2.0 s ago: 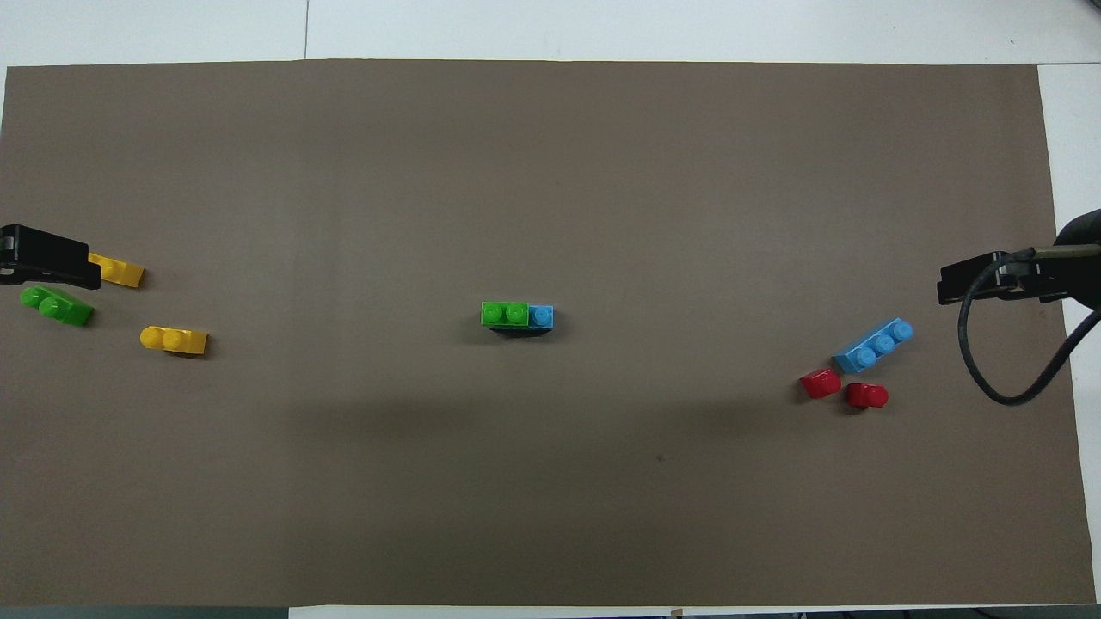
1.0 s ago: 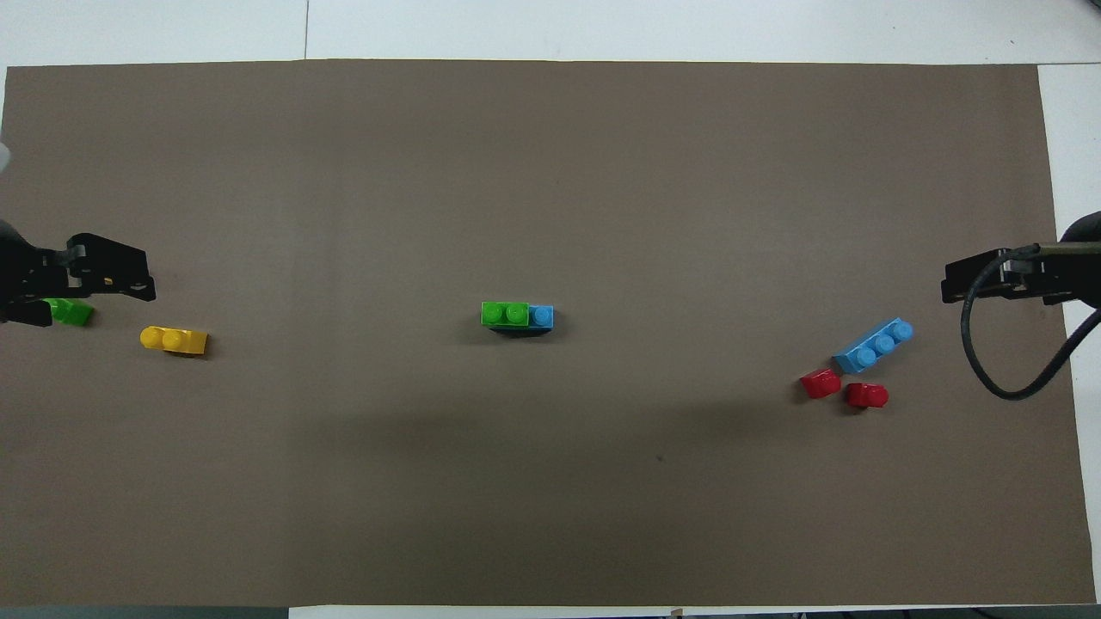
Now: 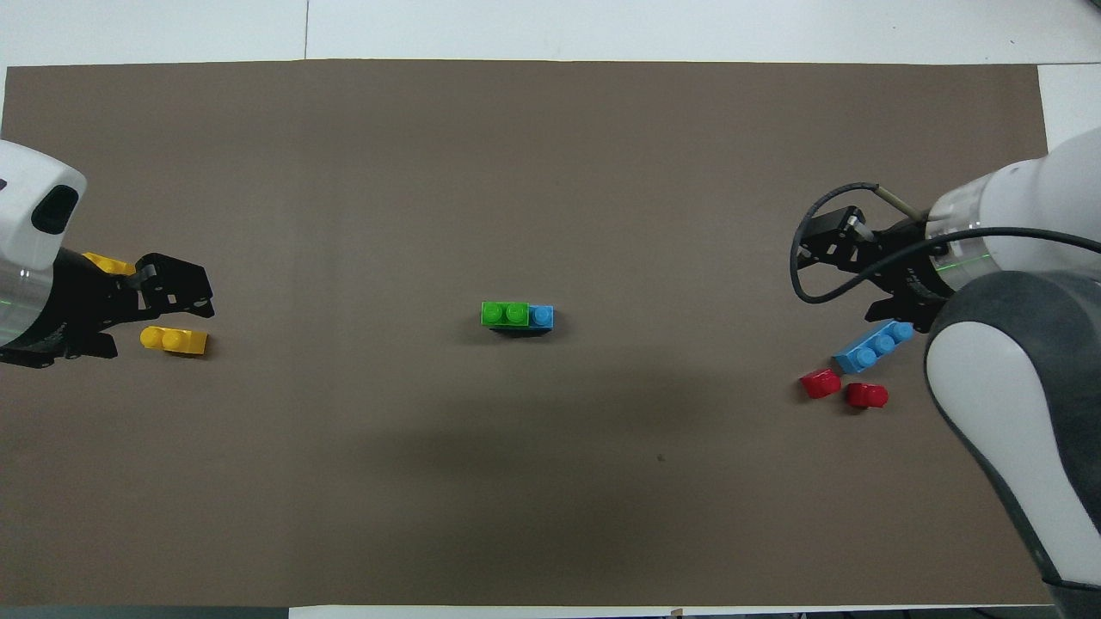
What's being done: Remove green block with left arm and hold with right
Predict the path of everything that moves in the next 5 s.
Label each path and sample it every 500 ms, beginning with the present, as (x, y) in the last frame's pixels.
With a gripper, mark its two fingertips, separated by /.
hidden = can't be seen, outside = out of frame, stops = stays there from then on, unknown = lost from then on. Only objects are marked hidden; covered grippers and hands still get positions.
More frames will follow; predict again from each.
robot's left gripper: (202, 305)/(111, 343) (303, 292)/(241, 360) (390, 291)/(373, 371) (457, 281)/(457, 352) (482, 280)/(488, 347) (491, 279)/(498, 342) (494, 278)/(501, 341) (491, 280)/(498, 343) (491, 280)/(498, 342) (492, 279)/(499, 341) (496, 298)/(498, 321)
robot's right gripper: (868, 309)/(801, 261) (722, 324)/(695, 253) (637, 339)/(623, 270) (597, 345)/(590, 279) (575, 353)/(569, 289) (559, 352)/(555, 289) (546, 344)/(543, 283) (545, 342)/(543, 285) (541, 328)/(540, 297) stops

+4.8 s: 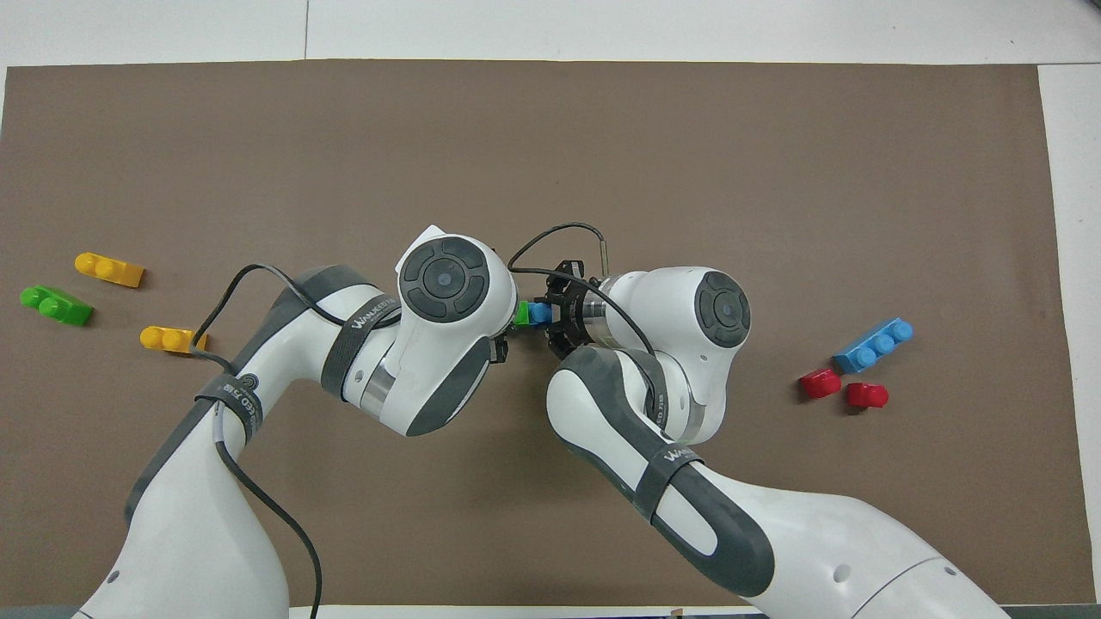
green block: (506, 313) (504, 308) (439, 304) (292, 299) (223, 266) (204, 249) (218, 246) stops
long blue block: (521, 315) (523, 311) (529, 310) (662, 273) (767, 289) (815, 300) stops
robot's left gripper: (493, 290)/(497, 327) (494, 295)/(497, 318) (427, 289)/(427, 316) (256, 276)/(246, 305) (184, 243)/(170, 268) (195, 227)/(183, 247) (216, 229)/(204, 247) (223, 202)/(185, 248) (182, 188)/(117, 224) (123, 239)/(31, 250) (118, 278)/(22, 287)
robot's right gripper: (541, 324)/(540, 301) (542, 320)/(541, 298) (551, 317)/(549, 295) (734, 274)/(726, 250) (842, 293)/(835, 272) (841, 302)/(834, 281) (850, 312)/(829, 256) (855, 299)/(810, 242) (968, 321)/(885, 297) (1037, 295)/(941, 287) (1048, 291)/(953, 284)

